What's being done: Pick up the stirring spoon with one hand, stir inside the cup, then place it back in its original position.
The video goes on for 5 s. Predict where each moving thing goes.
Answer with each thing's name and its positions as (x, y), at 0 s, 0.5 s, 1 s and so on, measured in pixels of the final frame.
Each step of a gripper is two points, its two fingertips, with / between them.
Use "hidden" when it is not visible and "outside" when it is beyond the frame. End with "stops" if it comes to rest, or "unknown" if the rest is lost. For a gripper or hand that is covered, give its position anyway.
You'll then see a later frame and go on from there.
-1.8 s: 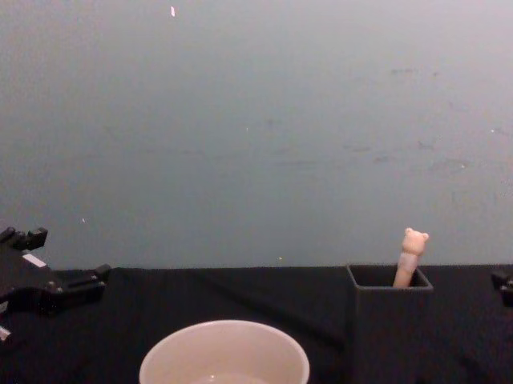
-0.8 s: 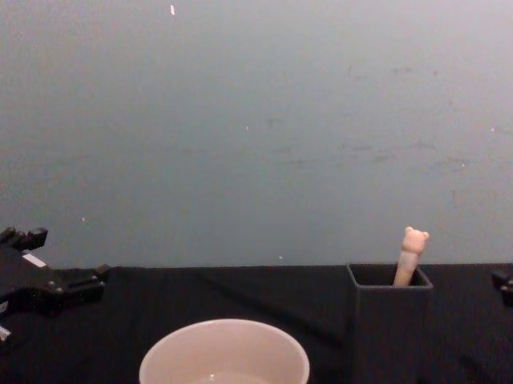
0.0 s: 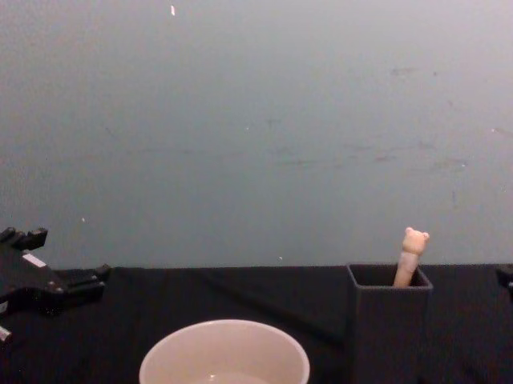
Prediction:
spoon with bear-shaped handle: (393, 310) (393, 310) (393, 310) (393, 310) (393, 310) (393, 310) (393, 310) (393, 310) (399, 308) (401, 308) (404, 294)
robot's right gripper: (506, 274)/outside (500, 274)/outside (440, 259)/(484, 235) (404, 252)/(450, 236) (393, 255)/(438, 241) (390, 260)/(436, 246) (391, 260)/(436, 246) (394, 258)/(431, 247) (406, 255)/(422, 250) (410, 254)/(421, 251) (410, 254)/(420, 251)

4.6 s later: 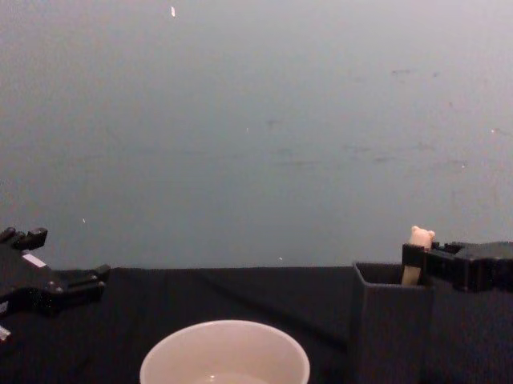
spoon with bear-shaped handle: (401, 308) (405, 291) (409, 273) (418, 223) (429, 158) (360, 196) (295, 270) (245, 329) (214, 342) (242, 309) (267, 309)
robot's right gripper: (410, 254)/(421, 251) (410, 254)/(420, 250) (416, 234)/(426, 232) (438, 163)/(447, 163) (455, 92)/(464, 94) (382, 123)/(391, 124) (302, 200)/(312, 196) (249, 268)/(260, 259) (199, 288)/(212, 278) (233, 242)/(245, 236) (271, 244)/(283, 237)

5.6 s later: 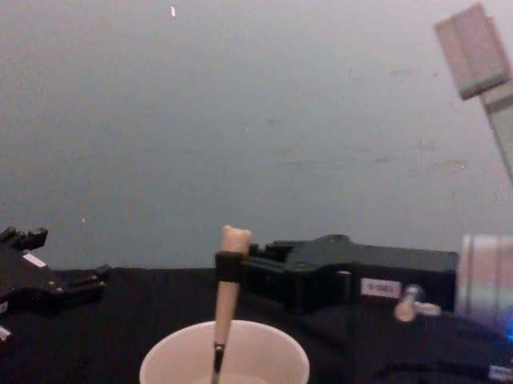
spoon with bear-shaped handle: (220, 332) (201, 313) (234, 303) (277, 317) (232, 335) (215, 303) (253, 316) (261, 328) (241, 328) (251, 310) (279, 314)
robot's right gripper: (225, 263)/(237, 256) (190, 253)/(204, 247) (226, 234)/(238, 230) (274, 252)/(285, 246) (233, 267)/(245, 261) (213, 240)/(226, 236) (262, 239)/(273, 234) (267, 268)/(278, 262) (220, 265)/(233, 260) (236, 236)/(248, 233) (280, 249)/(291, 245)

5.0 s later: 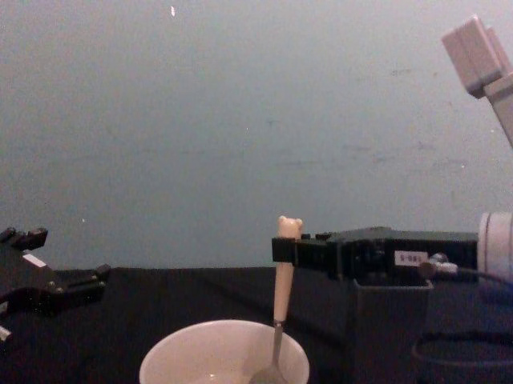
spoon with bear-shaped handle: (279, 314) (265, 314) (272, 284) (315, 230) (353, 209) (388, 212) (422, 214) (410, 245) (398, 275) (391, 297) (390, 303)
robot's right gripper: (280, 249)/(291, 245) (270, 244)/(281, 244) (284, 210)/(295, 211) (330, 159)/(341, 163) (393, 124)/(402, 131) (445, 122)/(454, 130) (446, 149)/(455, 155) (426, 187)/(436, 191) (410, 224)/(420, 227) (404, 242)/(414, 244) (402, 248)/(412, 250)

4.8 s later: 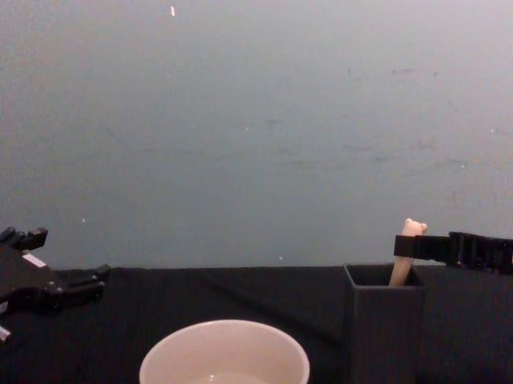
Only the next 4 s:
robot's right gripper: (402, 248)/(412, 249) (402, 248)/(412, 249) (398, 247)/(413, 249) (386, 245)/(422, 251) (384, 243)/(427, 250) (437, 138)/(493, 150) (481, 278)/outside (479, 304)/outside (480, 302)/outside

